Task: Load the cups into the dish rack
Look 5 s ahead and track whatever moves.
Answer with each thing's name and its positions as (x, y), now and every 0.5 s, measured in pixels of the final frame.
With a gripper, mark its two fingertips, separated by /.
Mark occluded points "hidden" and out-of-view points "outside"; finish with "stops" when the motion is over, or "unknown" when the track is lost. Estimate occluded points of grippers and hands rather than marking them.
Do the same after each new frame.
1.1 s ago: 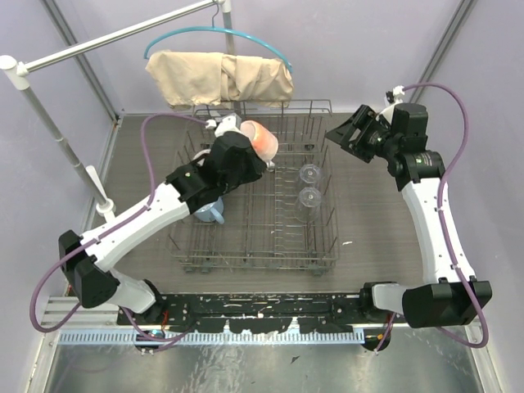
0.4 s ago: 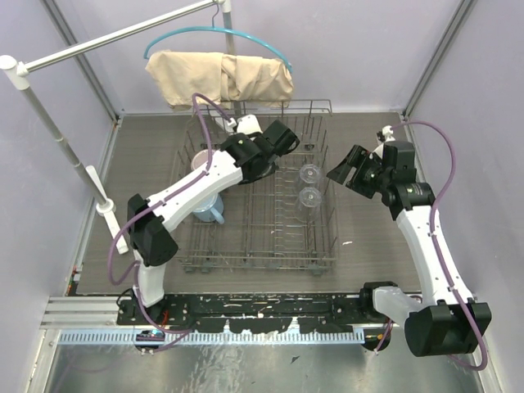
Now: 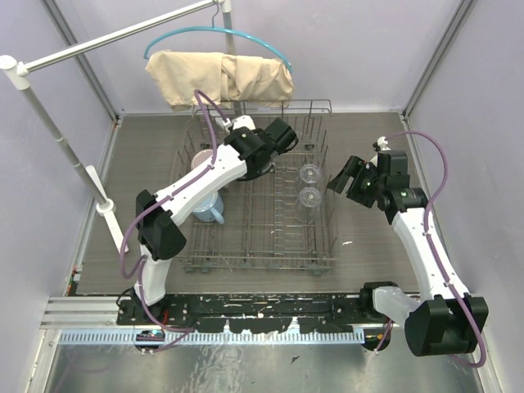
robot's left gripper: (252, 171)/(255, 170) (250, 172)/(254, 170) (252, 179)/(256, 178) (254, 183)/(258, 181) (254, 191)/(257, 189) (256, 195)/(259, 193) (258, 194)/(261, 193) (261, 200)/(271, 195) (255, 201)/(273, 193) (251, 184)/(273, 174) (224, 174)/(252, 166)

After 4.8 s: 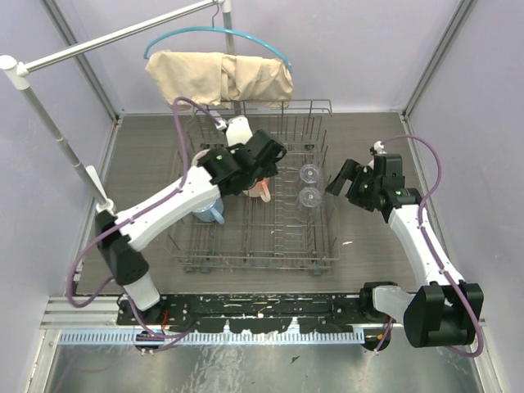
robot's left gripper: (241, 173)/(267, 165) (174, 172)/(204, 162) (135, 169)/(165, 159) (132, 176)/(157, 165) (143, 198)/(165, 190) (144, 190)/(165, 184) (154, 188)/(175, 186) stops
robot's right gripper: (328, 189)/(351, 200) (329, 186)/(353, 197) (324, 183)/(348, 193) (316, 191)/(341, 199) (311, 196)/(335, 202) (310, 203)/(336, 208) (314, 204)/(341, 208) (350, 181)/(380, 190) (358, 207)/(384, 215) (352, 199)/(377, 205) (338, 190)/(364, 191)

